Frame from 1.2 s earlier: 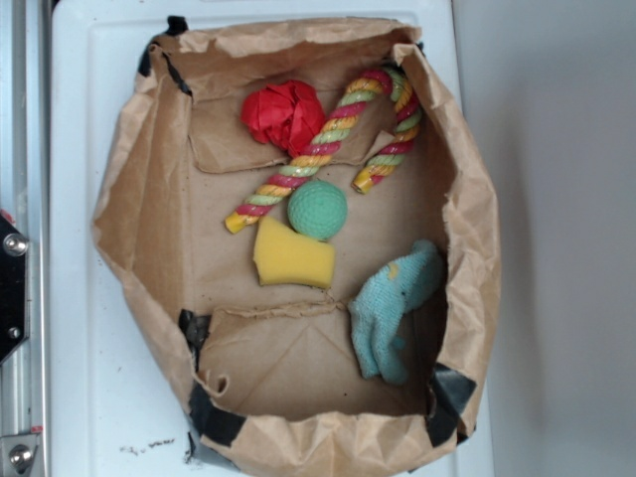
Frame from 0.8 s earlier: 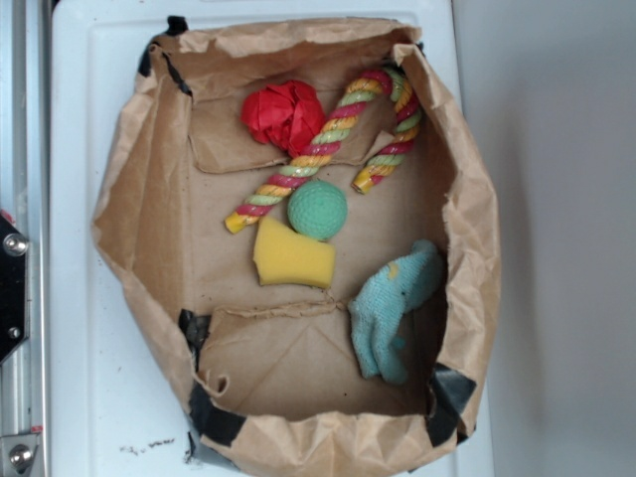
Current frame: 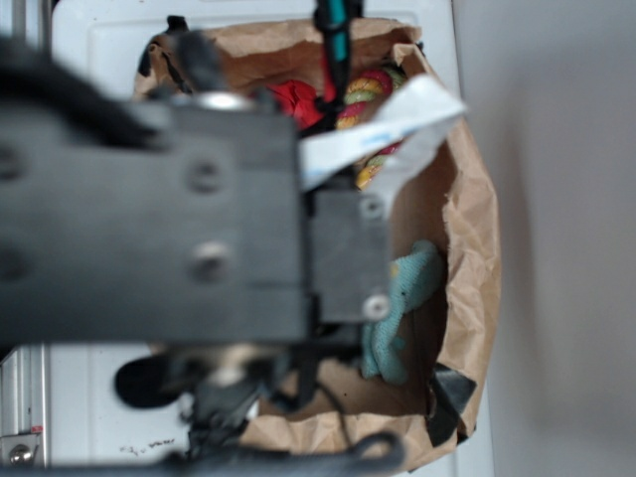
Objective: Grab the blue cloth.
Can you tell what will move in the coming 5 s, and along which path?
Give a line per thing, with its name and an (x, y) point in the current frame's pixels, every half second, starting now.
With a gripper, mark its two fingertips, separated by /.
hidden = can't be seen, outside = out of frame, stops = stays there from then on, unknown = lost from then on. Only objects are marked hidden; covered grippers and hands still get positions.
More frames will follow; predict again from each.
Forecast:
robot's right gripper: (281, 214)/(281, 348) (354, 200)/(337, 310) (356, 201)/(339, 312) (350, 237)/(339, 340) (325, 280)/(366, 377) (318, 267)/(394, 340) (331, 280)/(415, 344) (343, 290)/(435, 346) (360, 284)/(452, 332) (357, 280)/(446, 328) (367, 284)/(458, 331)

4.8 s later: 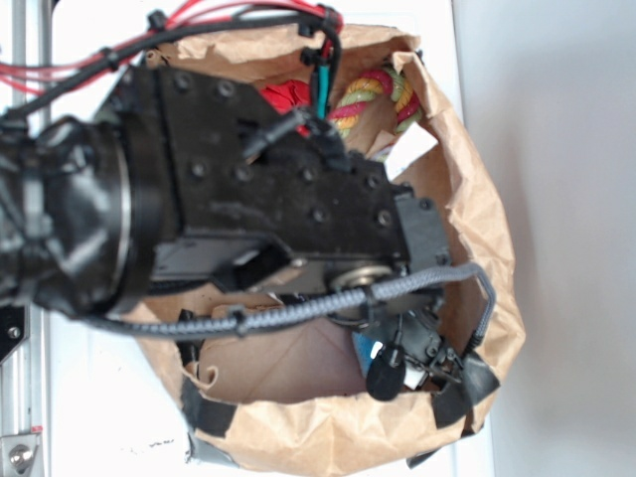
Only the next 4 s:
blue knitted cloth: (394, 307) (392, 307) (382, 308) (373, 302) (376, 296) (366, 282) (356, 267) (342, 258) (326, 252)
robot's right gripper: (357, 280)/(447, 328) (395, 295)/(487, 336) (401, 287)/(488, 328) (397, 250)/(480, 290) (418, 255)/(470, 281) (424, 272)/(445, 290) (406, 275)/(416, 306) (415, 191)/(416, 231) (382, 188)/(380, 227)

